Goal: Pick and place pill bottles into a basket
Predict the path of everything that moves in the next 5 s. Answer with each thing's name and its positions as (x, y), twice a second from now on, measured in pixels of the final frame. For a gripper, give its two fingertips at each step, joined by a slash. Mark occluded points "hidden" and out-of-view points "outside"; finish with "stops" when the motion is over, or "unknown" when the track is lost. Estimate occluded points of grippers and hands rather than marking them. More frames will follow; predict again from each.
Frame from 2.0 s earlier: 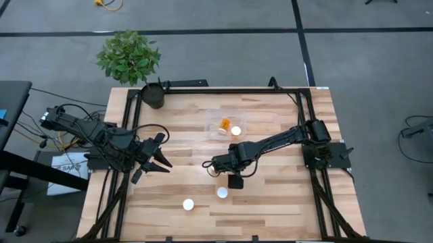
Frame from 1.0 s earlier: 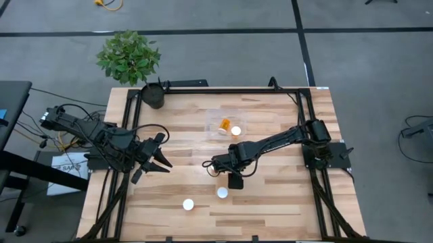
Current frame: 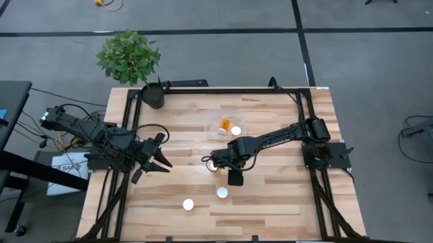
robot's left gripper: (172, 168)/(170, 172) (172, 168)/(170, 172) (172, 168)/(170, 171) (173, 166)/(172, 170) (175, 163)/(173, 167) (175, 162)/(173, 166) (175, 162)/(173, 166) (175, 163)/(173, 167) (175, 163)/(173, 167) (178, 167)/(177, 171) (186, 177)/(183, 184)
robot's right gripper: (233, 172)/(234, 164) (231, 161)/(231, 152) (230, 139)/(231, 131) (233, 120)/(234, 113) (236, 120)/(237, 113) (237, 123)/(238, 115) (239, 124)/(240, 116) (238, 122)/(239, 113) (239, 118)/(239, 108) (242, 109)/(244, 99) (256, 110)/(257, 100)

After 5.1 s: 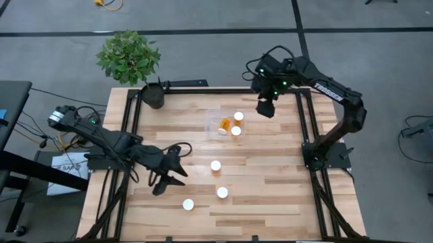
robot's left gripper: (188, 177)/(185, 185) (183, 185)/(181, 193) (185, 192)/(181, 201) (187, 193)/(182, 203) (190, 196)/(183, 205) (191, 194)/(184, 204) (190, 197)/(185, 207) (192, 196)/(187, 208) (194, 198)/(188, 211) stops
robot's right gripper: (256, 110)/(258, 100) (263, 114)/(267, 105) (262, 120)/(265, 110) (262, 120)/(266, 111) (264, 122)/(267, 112) stops

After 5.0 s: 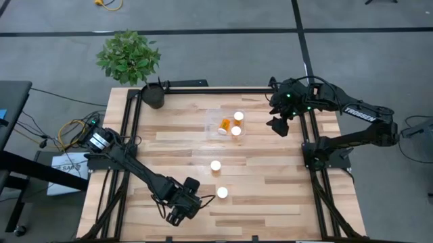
orange pill bottle with white cap: hidden hidden hidden hidden hidden hidden hidden (210, 115) (211, 123) (212, 127) (212, 128)
robot's left gripper: (194, 200)/(187, 212) (192, 198)/(186, 209) (194, 200)/(189, 209) (196, 199)/(192, 208) (195, 183)/(191, 192) (197, 153)/(193, 162) (203, 117)/(200, 126) (210, 110)/(207, 118) (213, 121)/(210, 128) (216, 125)/(212, 132) (215, 125)/(211, 132)
robot's right gripper: (267, 124)/(270, 114) (266, 124)/(269, 114) (266, 124)/(269, 114) (267, 124)/(270, 114) (267, 124)/(270, 114) (267, 124)/(270, 114) (264, 113)/(269, 104) (266, 101)/(272, 93) (260, 104)/(266, 97) stops

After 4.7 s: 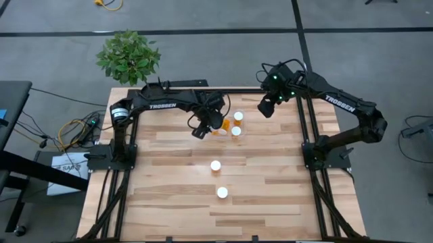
robot's left gripper: (216, 124)/(212, 131) (215, 125)/(211, 132) (215, 124)/(210, 133) (209, 127)/(205, 136) (208, 129)/(204, 139) (209, 145)/(208, 158) (197, 153)/(197, 166) (178, 147)/(177, 160) stops
robot's right gripper: (258, 106)/(263, 99) (258, 106)/(263, 99) (258, 106)/(263, 99) (258, 107)/(264, 99) (257, 109)/(263, 101) (254, 126)/(257, 117) (248, 143)/(252, 133) (240, 162)/(246, 151) (230, 202)/(234, 190) (224, 206)/(228, 194) (227, 196)/(233, 184)

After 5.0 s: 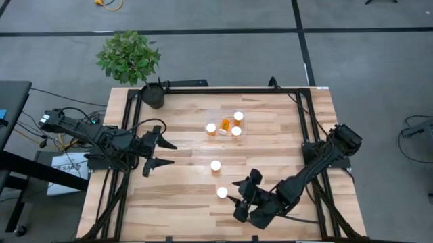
robot's right gripper: (227, 196)/(233, 184) (234, 200)/(239, 188) (230, 192)/(232, 180) (225, 193)/(225, 181) (225, 198)/(223, 186) (225, 198)/(222, 186) (224, 198)/(220, 187) (224, 199)/(219, 187) (222, 199)/(219, 189) (222, 198)/(219, 189) (225, 199)/(222, 190)

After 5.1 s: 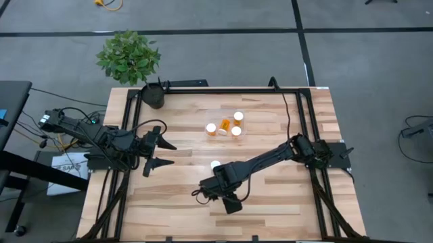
robot's left gripper: (177, 150)/(175, 162) (177, 150)/(175, 162) (177, 149)/(175, 162) (177, 146)/(176, 159) (177, 146)/(176, 158) (177, 146)/(176, 158) (177, 146)/(176, 158) (177, 146)/(176, 158) (177, 149)/(175, 161) (173, 141)/(169, 155) (174, 142)/(170, 154)
robot's right gripper: (227, 198)/(224, 189) (228, 181)/(225, 172) (226, 143)/(223, 134) (224, 114)/(223, 105) (223, 109)/(222, 101) (218, 118)/(218, 111) (215, 120)/(214, 112) (215, 120)/(214, 112) (225, 118)/(226, 109) (223, 113)/(223, 103) (240, 133)/(240, 122)

